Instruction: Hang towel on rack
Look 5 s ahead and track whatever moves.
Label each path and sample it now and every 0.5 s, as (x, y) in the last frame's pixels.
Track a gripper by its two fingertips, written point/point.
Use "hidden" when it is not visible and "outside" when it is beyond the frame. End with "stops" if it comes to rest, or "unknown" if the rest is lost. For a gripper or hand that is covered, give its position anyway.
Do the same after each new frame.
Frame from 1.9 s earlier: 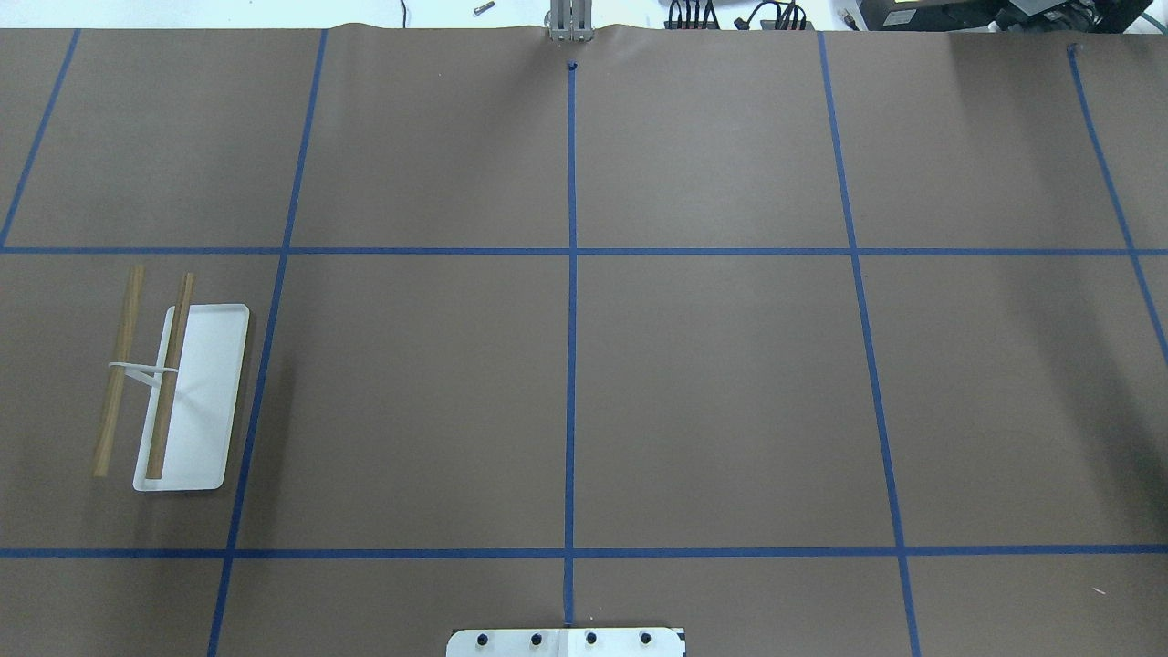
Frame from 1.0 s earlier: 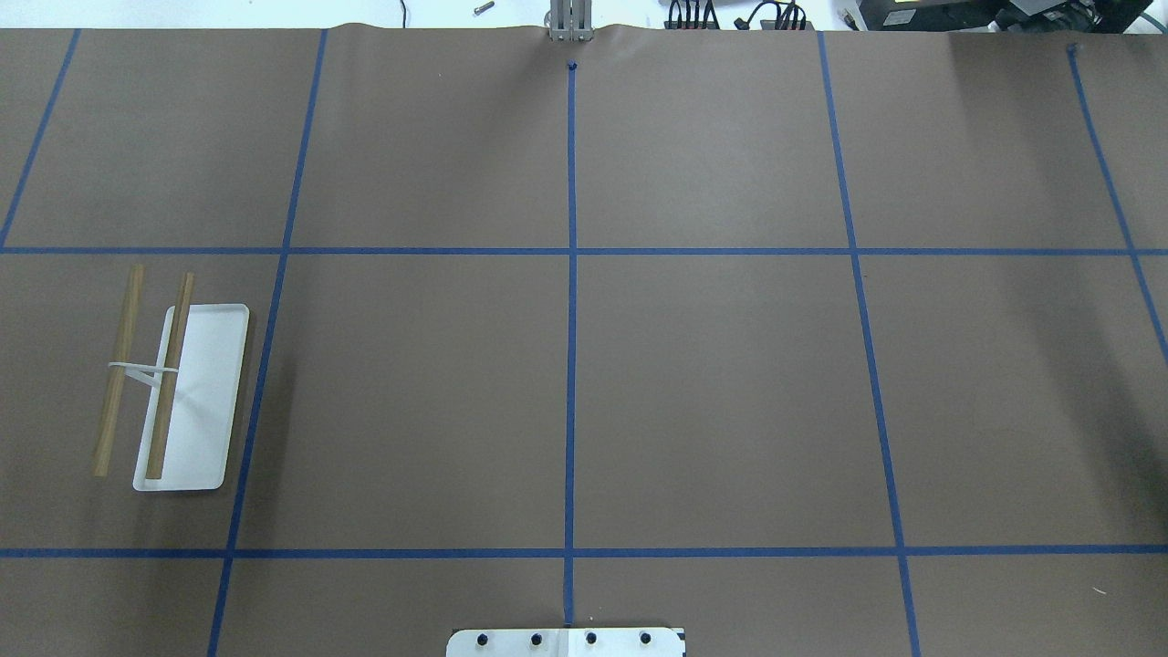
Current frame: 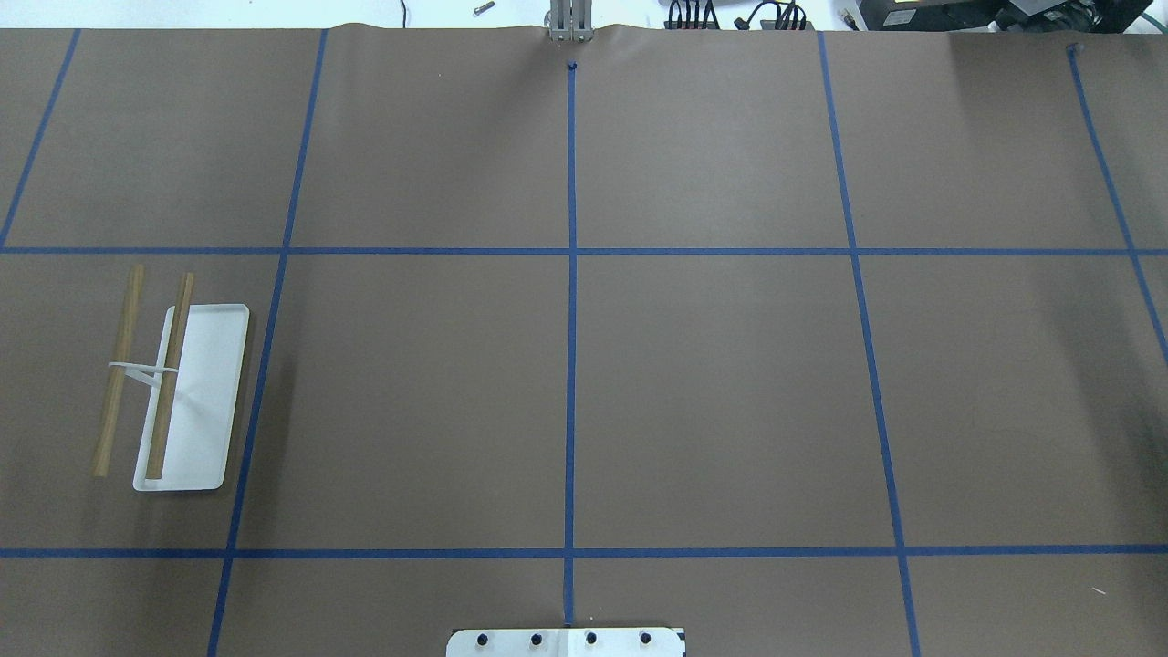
blue towel: hidden hidden hidden hidden hidden hidden hidden hidden hidden (1152, 361) (1120, 299)

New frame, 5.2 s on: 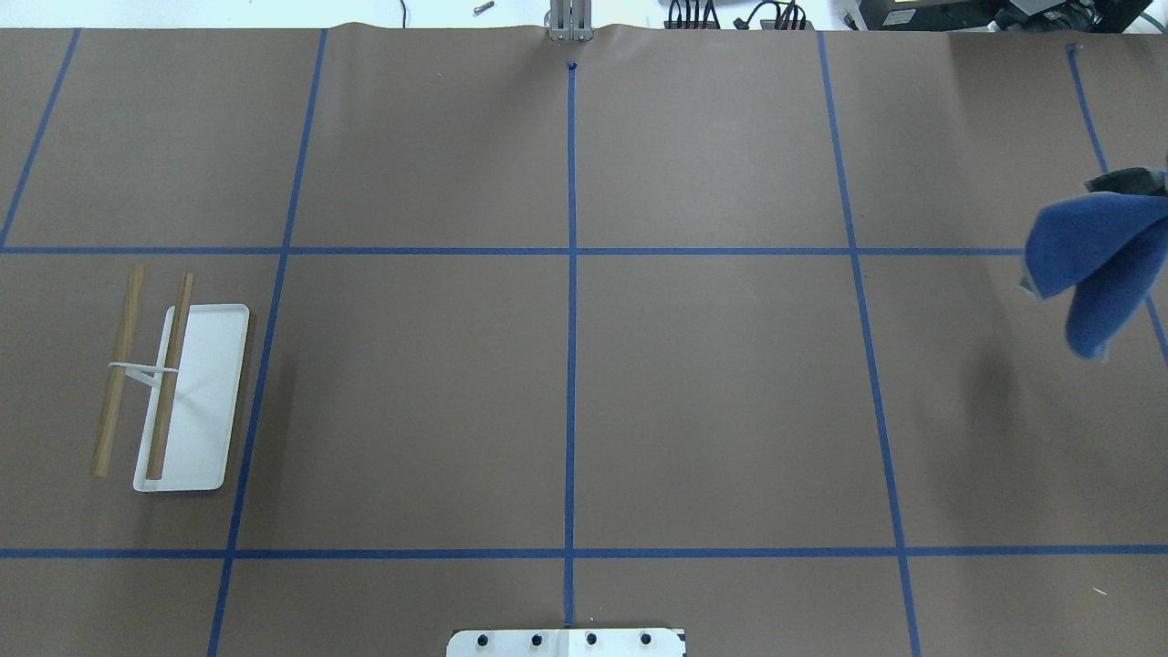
blue towel: (1100, 261) (886, 241) (742, 250) (667, 248) (612, 242) (569, 245) (549, 250) (542, 251) (542, 250) (542, 248) (472, 322)
robot's left gripper: outside (19, 130)/(83, 94) (241, 160)/(303, 99) (347, 180)/(390, 97) (427, 213)/(461, 124) (456, 249)/(493, 161) (471, 267)/(507, 182) (479, 260)/(504, 200) (489, 241)/(494, 229) (476, 245)/(476, 245) (475, 245)/(475, 244)
robot's right gripper: (1146, 209)/(1148, 209) (927, 188)/(929, 188) (783, 202)/(785, 203) (702, 200)/(705, 201) (640, 190)/(642, 191) (593, 188)/(595, 189) (564, 192)/(566, 192) (554, 186)/(556, 187) (555, 183)/(557, 183) (565, 172)/(570, 174) (561, 151)/(623, 170)

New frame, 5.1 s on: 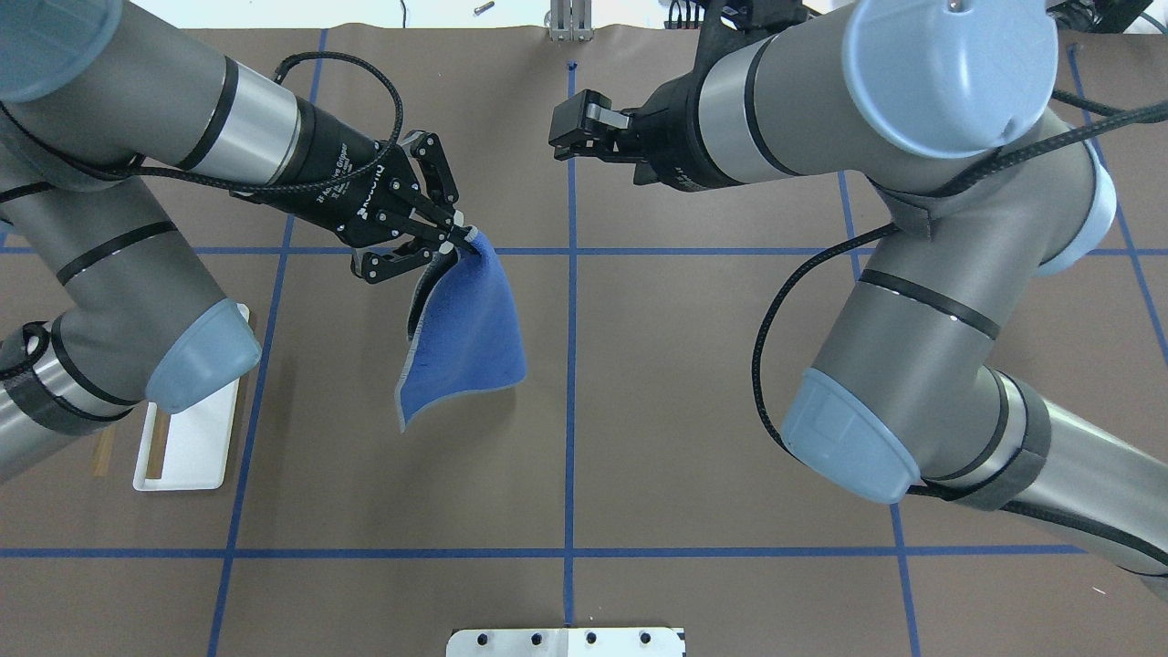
blue towel: (462, 332) (450, 299) (330, 338) (233, 384) (176, 372) (137, 363) (132, 361) (156, 368) (172, 372) stops
robot's left gripper: (473, 243)/(473, 243) (394, 230)/(394, 230) (264, 278)/(264, 278) (143, 310)/(143, 310) (28, 301)/(28, 301) outside outside outside outside outside outside
robot's right gripper: (565, 150)/(634, 172) (632, 143)/(715, 171) (706, 152)/(785, 169) (748, 154)/(825, 168) (754, 150)/(831, 164) (759, 147)/(836, 162) (772, 153)/(849, 165) (774, 153)/(851, 165) (781, 153)/(858, 166) (893, 174)/(969, 176) (1069, 214)/(1142, 202)

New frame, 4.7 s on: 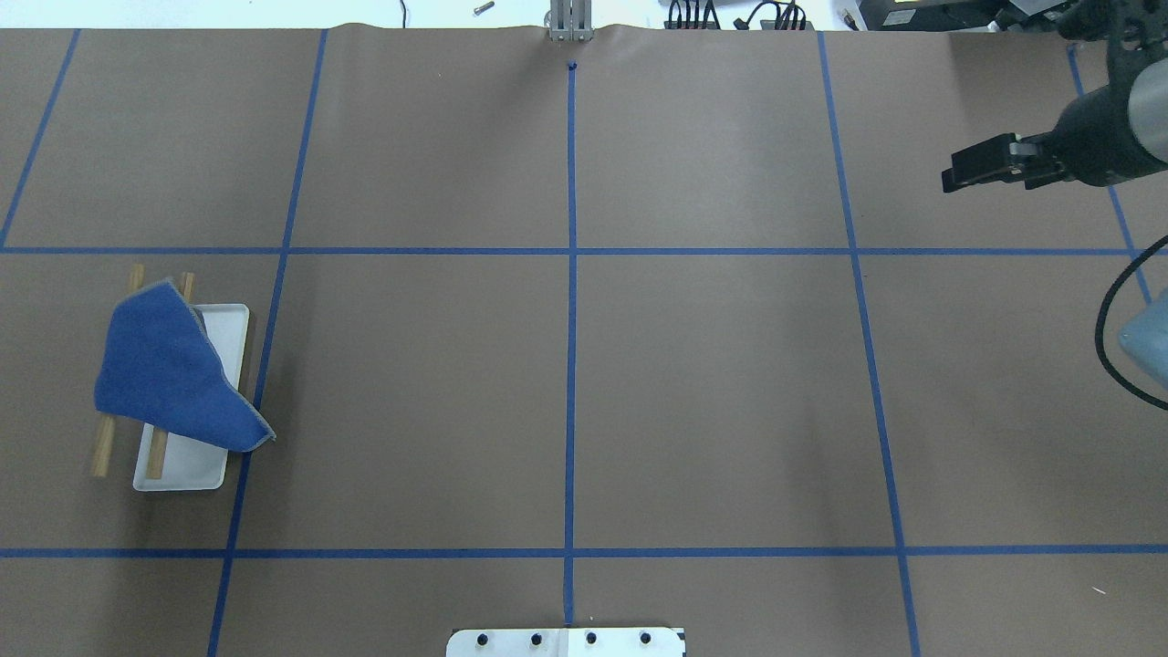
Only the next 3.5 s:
robot's right gripper: (950, 185)/(1026, 181) (1120, 227)/outside outside outside outside outside outside outside

